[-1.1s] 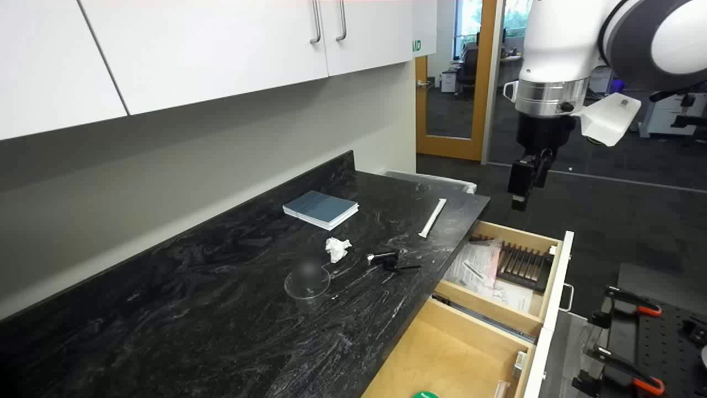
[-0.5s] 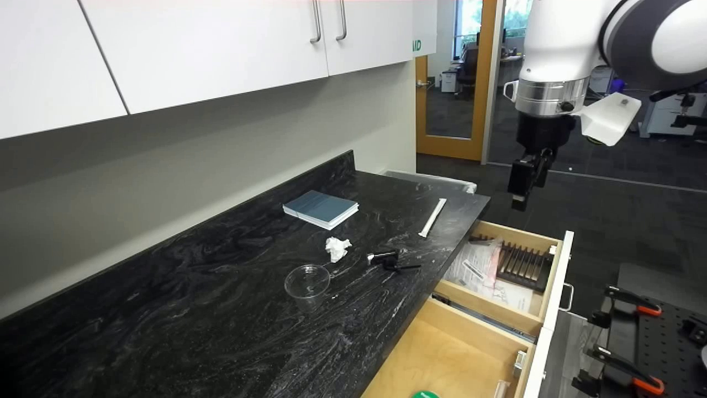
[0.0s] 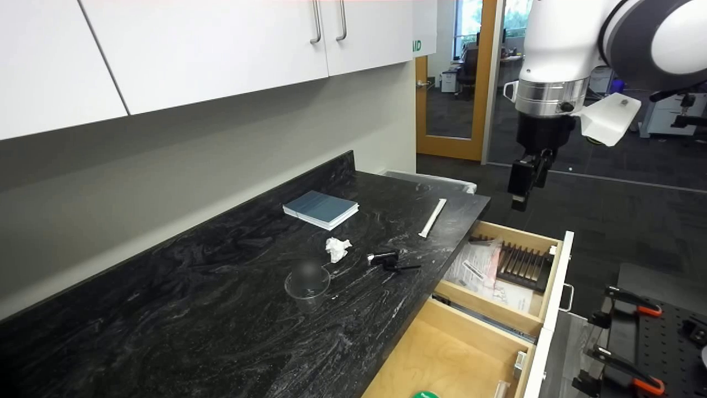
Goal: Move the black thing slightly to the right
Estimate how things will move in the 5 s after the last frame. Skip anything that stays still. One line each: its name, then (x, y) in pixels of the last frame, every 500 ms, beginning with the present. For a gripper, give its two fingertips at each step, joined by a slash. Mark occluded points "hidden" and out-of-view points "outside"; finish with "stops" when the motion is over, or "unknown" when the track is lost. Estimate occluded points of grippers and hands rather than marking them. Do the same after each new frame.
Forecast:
gripper: (535, 187)/(518, 208) (535, 187)/(518, 208) (521, 182)/(511, 206) (453, 167)/(455, 188) (436, 171)/(441, 192) (423, 197)/(428, 219) (391, 231)/(397, 255) (373, 233)/(378, 256) (365, 241)/(370, 264) (365, 248)/(368, 265) (367, 255)/(368, 262)

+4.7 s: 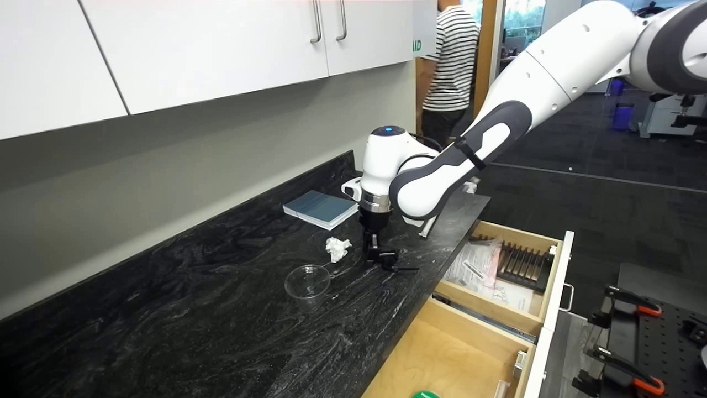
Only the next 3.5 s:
black clamp mount: (389, 263) (387, 259) (378, 228) (379, 214) (382, 201) (387, 203) (387, 215) (387, 217)
gripper: (366, 252)/(368, 264) (366, 254)/(367, 261) (362, 222)/(359, 228) (371, 200)/(366, 205) (378, 191)/(371, 193) (392, 193)/(385, 194) (395, 199)/(382, 199) (404, 178)/(377, 176)

